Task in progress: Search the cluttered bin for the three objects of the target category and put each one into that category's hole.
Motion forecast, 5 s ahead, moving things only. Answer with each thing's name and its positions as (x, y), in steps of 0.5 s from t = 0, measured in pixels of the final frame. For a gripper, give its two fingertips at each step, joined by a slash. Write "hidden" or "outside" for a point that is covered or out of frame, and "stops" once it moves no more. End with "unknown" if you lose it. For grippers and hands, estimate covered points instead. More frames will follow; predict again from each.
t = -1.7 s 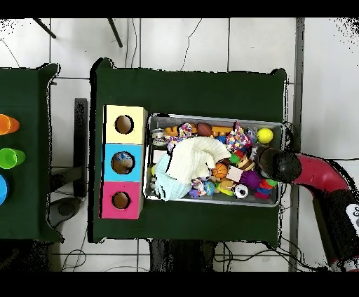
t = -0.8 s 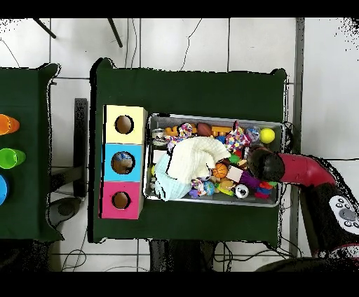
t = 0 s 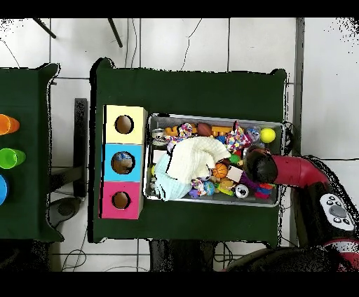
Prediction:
toy hamburger: (244, 164) hidden hidden hidden hidden hidden (241, 170) stops
pale wooden cube: (234, 174) (234, 174) (232, 176) (229, 180) stops
gripper: (250, 148)/(259, 149) (250, 148)/(259, 149) (251, 154)/(254, 155) (249, 162)/(249, 162) (248, 165)/(248, 165) (250, 163)/(250, 163) (255, 165)/(255, 165) (248, 163)/(257, 167) (246, 164)/(255, 168) (249, 166)/(259, 171) (252, 169)/(261, 174)

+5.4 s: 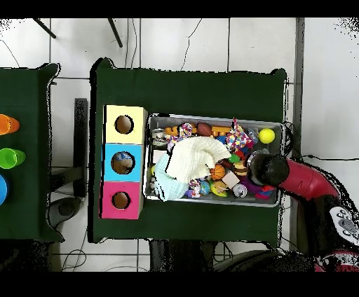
gripper: (253, 161)/(262, 165) (251, 152)/(260, 157) (252, 150)/(261, 154) (256, 150)/(265, 154) (259, 149)/(269, 153) (261, 145)/(271, 150) (262, 144)/(272, 149) (260, 138)/(270, 142) (258, 134)/(268, 139) (253, 136)/(263, 140) (247, 138)/(257, 142)

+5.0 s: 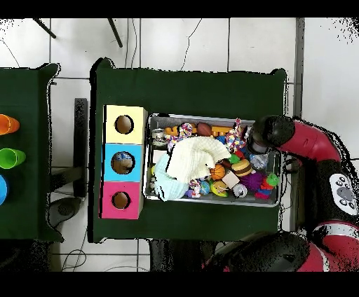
multicoloured knotted rope toy: (236, 137) (240, 136) (243, 136) (242, 136) (241, 137) (231, 140) (221, 144) (220, 147) (219, 150) (215, 155) (209, 162)
cream knitted hat: (195, 158) (195, 158) (195, 158) (195, 158) (195, 158) (193, 158) (190, 157) stops
gripper: (247, 138)/(257, 142) (252, 138)/(261, 142) (252, 138)/(261, 142) (252, 139)/(258, 141) (251, 140)/(256, 142) (243, 143)/(246, 144) (231, 148)/(231, 148) (232, 150)/(232, 150) (232, 150)/(232, 150) (226, 158)/(226, 158) (216, 167)/(216, 167)

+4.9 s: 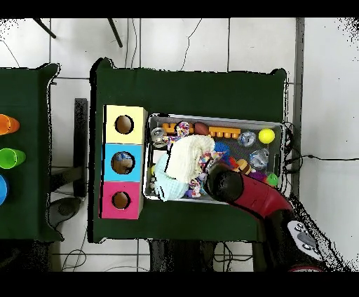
multicoloured knotted rope toy: (211, 161) (204, 168) (200, 172) (197, 174) (194, 175) (192, 173) stops
gripper: (217, 166)/(217, 166) (204, 174)/(204, 174) (195, 180)/(195, 180) (187, 178)/(196, 183) (181, 177)/(191, 182) (181, 174)/(191, 179) (181, 179)/(191, 185) (183, 178)/(194, 183) stops

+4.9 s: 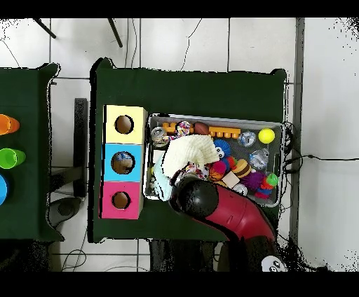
multicoloured knotted rope toy: (194, 172) (192, 171) (191, 171) (190, 170) (191, 166) (193, 164) (193, 164) (196, 163) (209, 159) (213, 160) (213, 160)
gripper: (184, 177)/(194, 183) (181, 177)/(191, 183) (181, 178)/(189, 182) (185, 179)/(185, 179) (187, 173)/(187, 173) (188, 170)/(188, 170) (186, 168)/(191, 171) (184, 168)/(195, 173) (185, 171)/(196, 177) (193, 163)/(205, 170) (217, 151)/(229, 158)

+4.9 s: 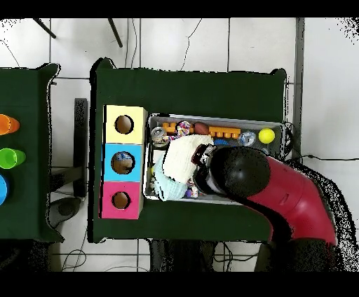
gripper: (209, 155)/(221, 162) (237, 148)/(249, 155) (249, 146)/(260, 152) (252, 141)/(263, 147) (257, 133)/(268, 139) (254, 132)/(265, 138) (253, 136)/(264, 141) (257, 135)/(268, 140) (260, 132)/(270, 137) (260, 128)/(270, 133) (259, 129)/(269, 134)

